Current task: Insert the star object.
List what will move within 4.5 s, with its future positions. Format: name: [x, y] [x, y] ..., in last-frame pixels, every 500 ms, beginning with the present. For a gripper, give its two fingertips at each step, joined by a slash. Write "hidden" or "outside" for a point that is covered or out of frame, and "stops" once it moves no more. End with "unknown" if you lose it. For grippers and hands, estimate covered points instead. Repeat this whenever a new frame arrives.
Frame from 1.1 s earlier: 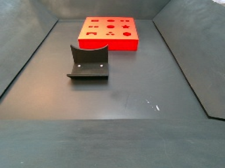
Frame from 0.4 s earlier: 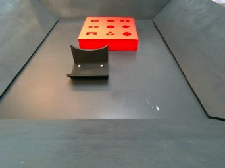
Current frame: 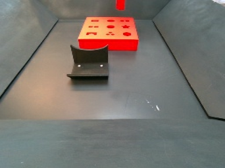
red star peg: [121, 2] [126, 4] [129, 10] [127, 11] [126, 13] [126, 14] [127, 15] [127, 18] [127, 22] [127, 24]
robot gripper: outside outside [124, 5]/[134, 6] [122, 6]/[132, 7] [121, 8]/[131, 9] [121, 9]/[132, 11] [122, 11]/[132, 13] [123, 14]/[132, 16] [122, 19]/[132, 20] [122, 22]/[132, 23]

